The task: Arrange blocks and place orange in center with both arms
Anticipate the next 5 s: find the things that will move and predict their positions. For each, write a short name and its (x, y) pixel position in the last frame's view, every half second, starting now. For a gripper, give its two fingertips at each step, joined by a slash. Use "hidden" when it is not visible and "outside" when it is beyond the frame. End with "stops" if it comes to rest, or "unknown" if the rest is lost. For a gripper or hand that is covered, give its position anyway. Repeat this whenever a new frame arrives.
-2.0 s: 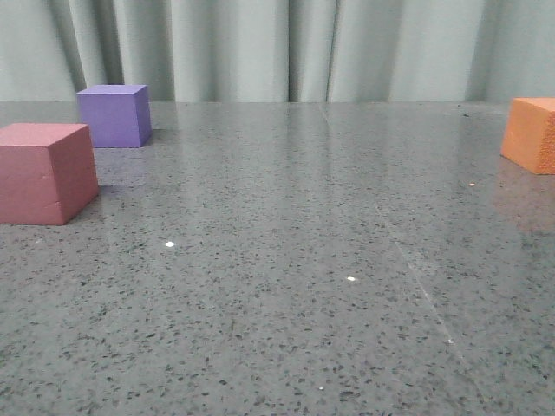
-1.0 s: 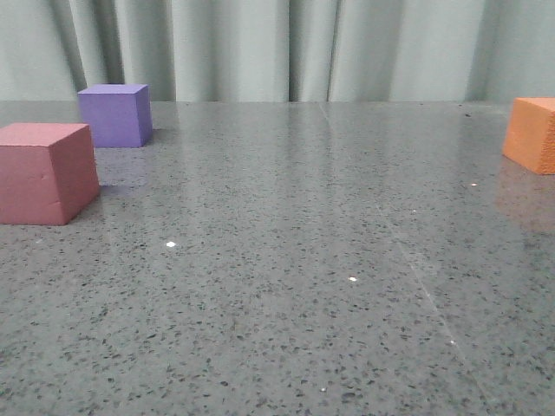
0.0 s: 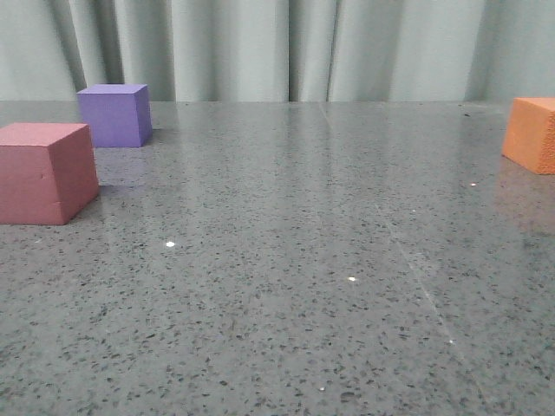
orange block: (550, 136) (550, 136) (550, 136) (550, 136) (550, 136) (550, 136) (550, 136) (545, 121) (497, 53) (359, 34) (287, 101)
robot's right gripper: outside outside outside outside (530, 41)/outside (530, 71)/outside (518, 114)/outside (523, 132)/outside (485, 27)/(535, 34) (317, 25)/(365, 39) (251, 104)/(300, 109)

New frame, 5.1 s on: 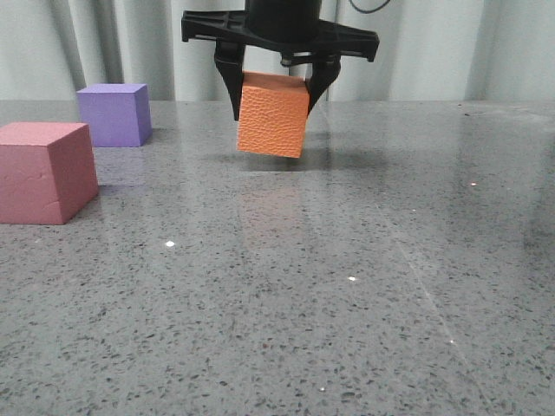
orange block: (273, 114) (271, 123) (269, 132) stops
robot's right gripper: (251, 107)/(299, 112) (250, 122)/(300, 127) (238, 82)/(305, 87) outside outside outside outside outside outside outside outside

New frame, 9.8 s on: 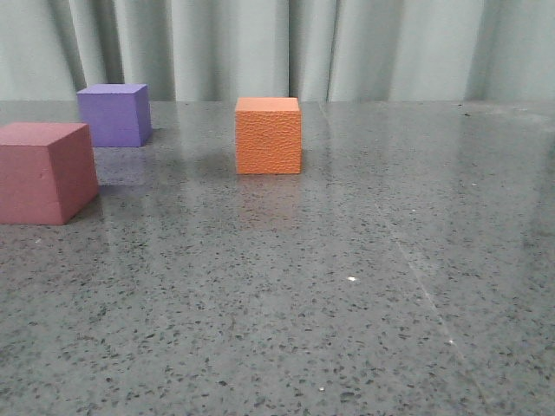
orange block: (268, 135) (268, 135) (268, 135) (268, 135) (268, 135) (264, 136) (228, 82) (119, 23) (69, 70) (76, 117) (81, 135)
robot's left gripper: outside (237, 24)/(293, 18) (240, 47)/(294, 43) (241, 94)/(294, 92) (244, 106)/(296, 103) (244, 130)/(290, 130) (223, 53)/(266, 51) (76, 9)/(123, 10) (51, 65)/(95, 63) (69, 115)/(111, 114) (69, 129)/(111, 128)

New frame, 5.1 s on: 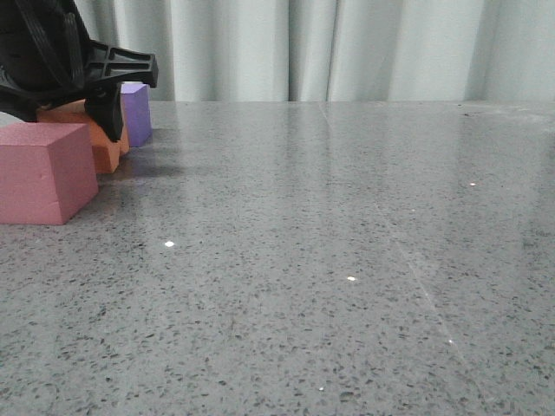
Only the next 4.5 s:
robot's left gripper: (69, 129)/(111, 128) (62, 131)/(122, 131) (23, 56)/(100, 54) outside outside outside outside outside outside outside

